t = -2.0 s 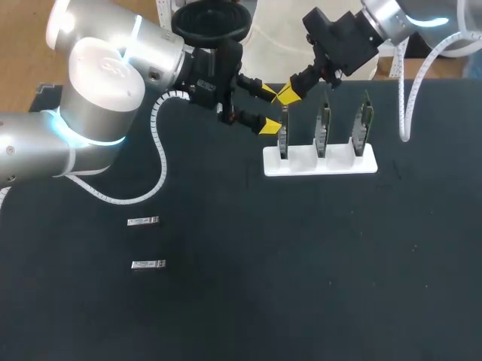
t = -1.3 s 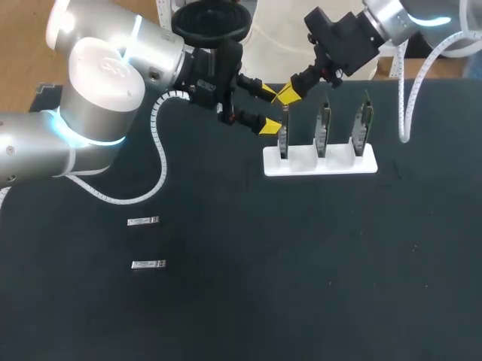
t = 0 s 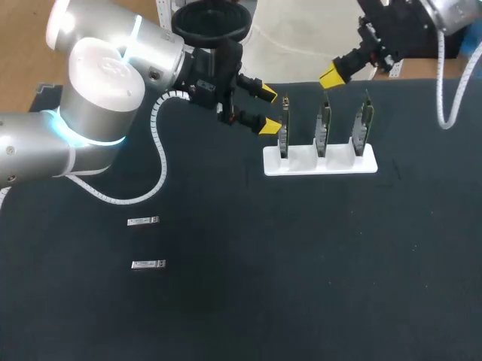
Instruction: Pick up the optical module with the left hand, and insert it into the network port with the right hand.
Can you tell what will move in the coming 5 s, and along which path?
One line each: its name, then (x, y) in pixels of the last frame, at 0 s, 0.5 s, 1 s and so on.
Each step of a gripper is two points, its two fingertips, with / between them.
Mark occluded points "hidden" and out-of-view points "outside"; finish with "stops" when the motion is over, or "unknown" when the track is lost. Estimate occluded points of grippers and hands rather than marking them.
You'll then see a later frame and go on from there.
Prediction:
robot's left gripper: (274, 99)/(278, 127) (274, 99)/(278, 127) (274, 99)/(278, 127) (274, 99)/(278, 127) (273, 97)/(276, 126) (233, 105)/(235, 138) (168, 155)/(174, 191) (142, 189)/(148, 229) (135, 201)/(139, 240) (131, 206)/(134, 245) (132, 206)/(134, 243)
robot's right gripper: (322, 83)/(322, 82) (341, 88)/(341, 88) (344, 94)/(344, 94) (348, 102)/(342, 90) (350, 108)/(340, 84) stops

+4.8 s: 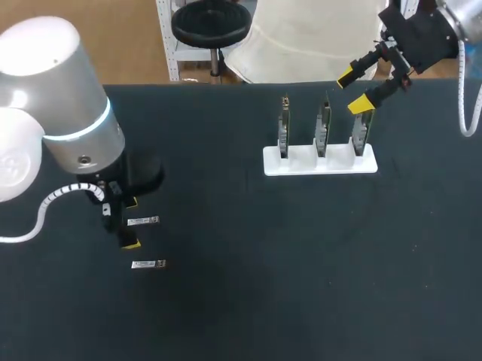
silver optical module: (143, 221) (143, 221) (143, 221) (143, 221) (144, 222) (146, 218) (153, 182) (163, 98) (223, 31) (267, 32) (293, 33)
robot's left gripper: (132, 207)/(135, 244) (134, 206)/(136, 243) (136, 207)/(137, 243) (134, 211)/(135, 246) (134, 214)/(135, 243) (136, 225)/(137, 230) (144, 192)/(146, 197) (150, 101)/(154, 105) (219, 39)/(222, 44) (264, 40)/(266, 45) (292, 42)/(293, 46)

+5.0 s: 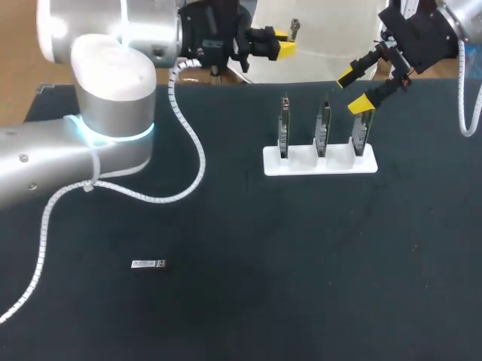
silver optical module: (293, 33) (309, 43) (322, 53) (328, 62) (336, 69) (335, 72) stops
robot's left gripper: (292, 42)/(293, 46) (309, 53)/(310, 57) (323, 62)/(324, 66) (327, 69)/(328, 73) (336, 77)/(336, 82) (335, 79)/(335, 84) stops
robot's right gripper: (350, 108)/(340, 84) (350, 108)/(340, 84) (350, 108)/(340, 84) (350, 108)/(340, 84) (350, 108)/(340, 84) (350, 108)/(340, 84) (350, 108)/(340, 84) (350, 108)/(340, 84) (350, 108)/(340, 84) (351, 88)/(340, 61) (347, 78)/(334, 48)

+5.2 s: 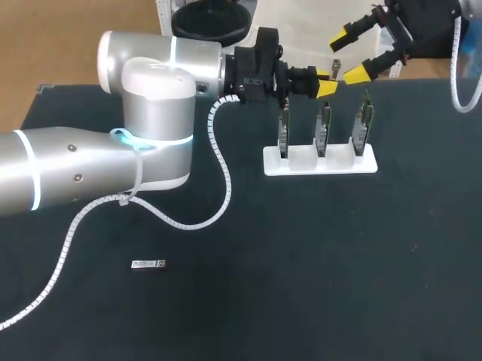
robot's left gripper: (333, 81)/(335, 85) (333, 81)/(335, 85) (333, 81)/(335, 85) (333, 81)/(334, 85) (332, 75)/(336, 90) (324, 70)/(332, 100) (313, 75)/(321, 106) (312, 84)/(320, 113) (314, 89)/(321, 118) (315, 94)/(321, 121) (314, 95)/(321, 122)
robot's right gripper: (344, 78)/(331, 48) (339, 79)/(327, 51) (338, 79)/(327, 52) (334, 69)/(332, 63) (337, 68)/(335, 64) stops

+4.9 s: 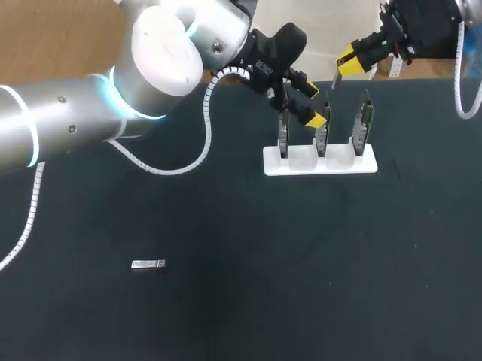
silver optical module: (337, 76) (337, 76) (336, 77) (333, 79) (329, 82) (326, 86) stops
robot's right gripper: (340, 70)/(338, 65) (339, 70)/(338, 65) (339, 71)/(337, 66) (335, 75)/(334, 70) (331, 77)/(329, 73) (328, 82)/(327, 77) (327, 83)/(326, 78) (329, 81)/(328, 76) (329, 85)/(328, 80) stops

